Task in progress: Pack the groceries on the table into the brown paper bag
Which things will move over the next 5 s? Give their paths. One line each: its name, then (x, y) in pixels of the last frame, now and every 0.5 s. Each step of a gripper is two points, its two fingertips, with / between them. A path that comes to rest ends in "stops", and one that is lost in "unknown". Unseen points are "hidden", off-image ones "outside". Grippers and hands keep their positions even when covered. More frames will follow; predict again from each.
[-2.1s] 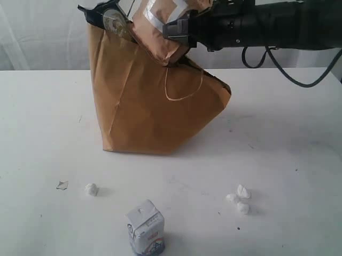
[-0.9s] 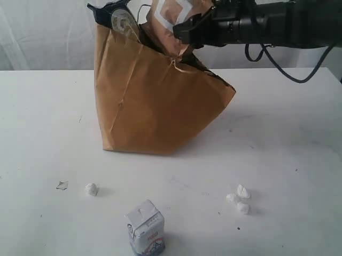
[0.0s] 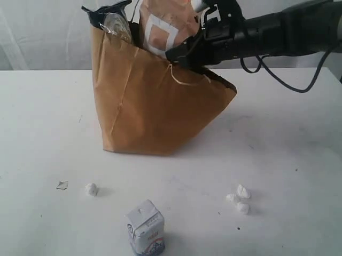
brown pouch with orange label: (167, 28) (169, 30) (167, 44) (173, 45) stops
robot's left gripper: outside outside outside outside outside outside outside outside (33, 167)/(35, 167) (75, 157)/(87, 196) (114, 183)/(139, 238)
robot's right gripper: (167, 55)/(182, 47) (168, 60)/(185, 51) (163, 59)/(188, 47) (178, 10)/outside outside (270, 15)/(270, 15) outside (331, 152)/(332, 152) (331, 146)/(331, 146) (328, 138)/(328, 138) (327, 134)/(327, 134)

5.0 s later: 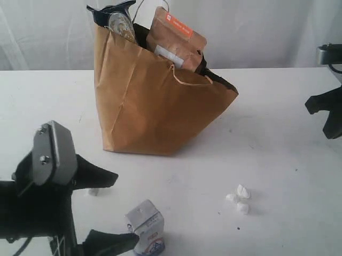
blue and white milk carton: (146, 229) (145, 229) (144, 226) (141, 220) (140, 209) (140, 196) (133, 163) (130, 51) (125, 17) (105, 6) (85, 1)
robot's left gripper: (114, 183)/(139, 238) (133, 200)/(158, 250) (139, 189)/(166, 236) (140, 196)/(154, 220) (140, 196)/(154, 220) (140, 172)/(155, 197) (128, 136)/(146, 163) (111, 16)/(138, 42) outside/(137, 11) outside outside
robot's right gripper: (327, 134)/(327, 134) (326, 133)/(326, 133) (323, 132)/(323, 132) (323, 130)/(323, 130) (323, 130)/(323, 130) (323, 130)/(323, 130) (319, 129)/(319, 129) (315, 142)/(315, 142) (312, 192)/(312, 192) (314, 177)/(314, 177) (314, 174)/(314, 174)

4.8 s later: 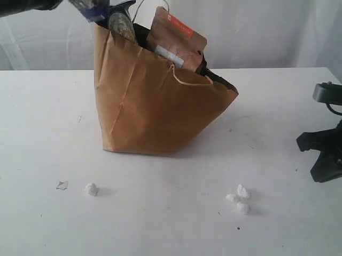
brown pouch with orange label: (174, 45) (174, 45) (174, 45) (174, 45) (175, 45) (175, 42) (175, 42) (176, 43) (184, 47) (188, 47) (188, 47)
blue and white milk carton: (85, 1) hidden (110, 1) (127, 16) (147, 23) (142, 27) (137, 33) (138, 37) (156, 166) (162, 205) (162, 206)
robot's left gripper: outside outside outside (117, 5)/(128, 1) (137, 6)/(150, 4) (129, 16)/(144, 16) (129, 21)/(146, 24) (131, 28)/(147, 33) (126, 4)/(147, 7) outside outside
robot's right gripper: (314, 176)/(314, 176) (314, 172)/(314, 172) (305, 163)/(305, 163) (267, 42)/(267, 42) (230, 32)/(236, 31) (227, 34)/(233, 34) (223, 38)/(228, 38) (221, 40)/(226, 40) (216, 47)/(221, 47) (245, 107)/(245, 107) (162, 197)/(162, 183)

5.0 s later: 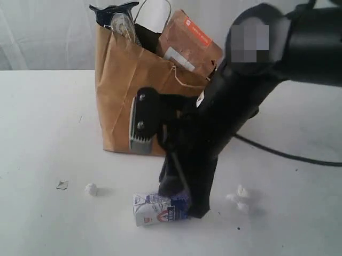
blue and white milk carton: (162, 206) (162, 207) (163, 208) (161, 192) (160, 143) (167, 80) (174, 18) (151, 26) (149, 30) (148, 32) (150, 36)
robot's right gripper: (162, 197)/(162, 183) (152, 231)/(151, 190) (154, 225)/(154, 199) (145, 200)/(150, 176) (142, 173)/(153, 148) (149, 31)/(172, 22) (153, 6)/(176, 1) (136, 16)/(157, 11) (139, 21)/(159, 15) (133, 25)/(154, 18) (130, 4)/outside

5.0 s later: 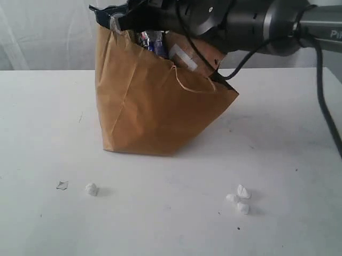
robot's right gripper: (130, 4)/outside outside (336, 59)/(336, 59) (337, 108)/(337, 108) outside outside (283, 188)/(283, 188) (233, 199)/(249, 186) (236, 192)/(253, 180) (233, 194)/(246, 183) (238, 192)/(241, 189)

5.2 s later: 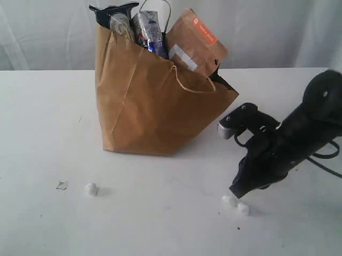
robot's right gripper: (237, 185)/(239, 183) (235, 57)/(237, 56) (187, 8)/(189, 7) (167, 24)/(171, 20) (160, 34)/(177, 18) (185, 3)/outside (278, 73)/(286, 69) (265, 150)/(265, 150) (223, 176)/(229, 169) (222, 203)/(230, 184) (224, 202)/(230, 190)

